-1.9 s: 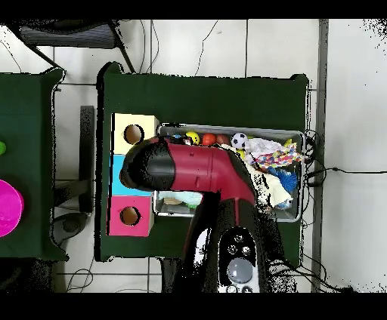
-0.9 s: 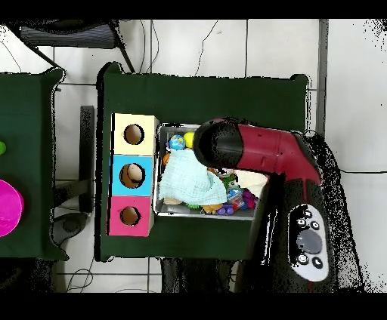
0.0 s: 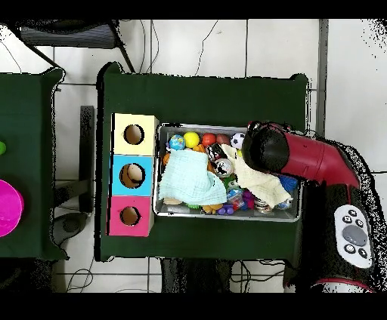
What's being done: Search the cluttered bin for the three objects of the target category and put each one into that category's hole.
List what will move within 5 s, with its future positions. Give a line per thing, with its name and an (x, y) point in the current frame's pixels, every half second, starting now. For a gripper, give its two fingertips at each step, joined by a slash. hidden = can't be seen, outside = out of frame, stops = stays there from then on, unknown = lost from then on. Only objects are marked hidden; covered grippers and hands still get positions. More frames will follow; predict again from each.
gripper: (264, 123)/(278, 124) (261, 124)/(274, 125) (250, 132)/(262, 132) (243, 133)/(255, 133) (250, 135)/(263, 134) (266, 133)/(279, 133) (275, 149)/(288, 149) (275, 161)/(287, 162) (276, 159)/(285, 160) (279, 155)/(279, 155) (276, 161)/(276, 161)

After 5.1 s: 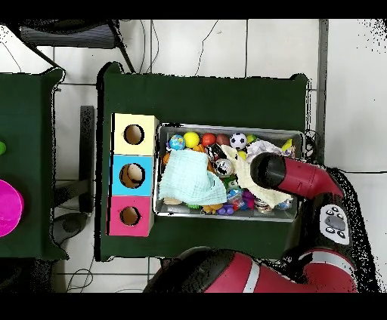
gripper: (276, 162)/(276, 162) (272, 168)/(272, 168) (271, 167)/(271, 167) (263, 159)/(275, 161) (261, 158)/(273, 161) (255, 163)/(266, 165) (255, 163)/(266, 165) (258, 159)/(269, 161) (265, 155)/(265, 155) (259, 154)/(259, 154) (252, 155)/(264, 157)

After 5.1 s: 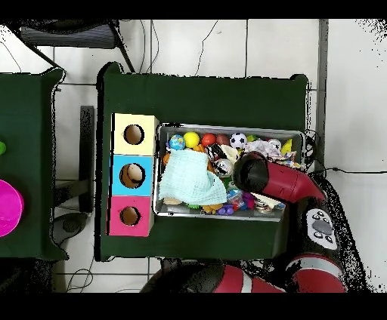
crumpled polka-dot paper: (271, 155) (272, 156) (273, 157) (273, 158) (273, 157) (273, 156) (272, 150) (260, 144) (226, 132) (193, 133) (145, 141)
gripper: (252, 156)/(263, 157) (250, 160)/(262, 161) (257, 159)/(268, 161) (256, 158)/(265, 160) (260, 160)/(260, 160) (262, 160)/(262, 160) (262, 153)/(262, 153) (252, 146)/(252, 146) (223, 136)/(223, 136) (188, 135)/(188, 135) (143, 142)/(143, 142)

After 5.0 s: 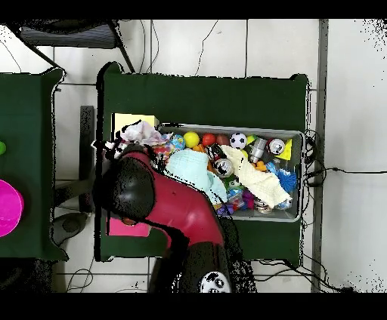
crumpled polka-dot paper: (145, 141) (109, 147) (117, 142) (129, 140) (145, 132) (153, 125) (151, 123) (138, 136) (140, 136) (144, 134) (144, 139)
gripper: (138, 143)/(138, 143) (101, 150)/(101, 150) (109, 140)/(109, 140) (120, 138)/(120, 138) (137, 126)/(137, 126) (148, 116)/(148, 116) (139, 123)/(139, 123) (125, 138)/(125, 138) (128, 135)/(128, 135) (127, 126)/(138, 133) (124, 134)/(134, 142)

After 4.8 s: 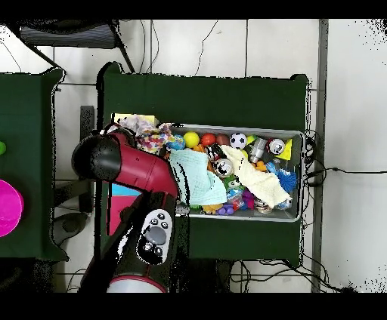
crumpled polka-dot paper: (146, 134) (140, 150) (132, 151) (144, 129) (147, 120) (144, 121) (144, 127) (145, 128) (146, 125) (138, 123) (133, 123)
gripper: (126, 128)/(136, 135) (120, 144)/(131, 152) (110, 147)/(121, 154) (119, 113)/(131, 121) (124, 106)/(136, 114) (118, 111)/(131, 118) (114, 133)/(126, 140) (119, 135)/(131, 142) (121, 126)/(134, 133) (124, 129)/(138, 136) (120, 130)/(134, 138)

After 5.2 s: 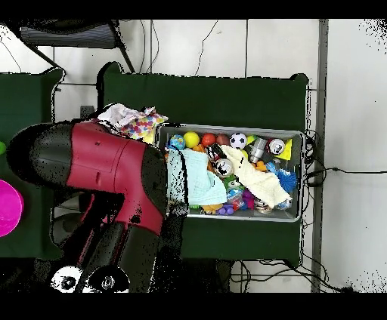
gripper: (118, 131)/(132, 138) (122, 119)/(127, 122) (129, 98)/(129, 98) (136, 91)/(136, 91) (137, 90)/(137, 90) (135, 94)/(135, 94) (137, 99)/(137, 99) (142, 103)/(142, 103) (148, 107)/(148, 107) (145, 116)/(145, 116) (140, 122)/(140, 122)

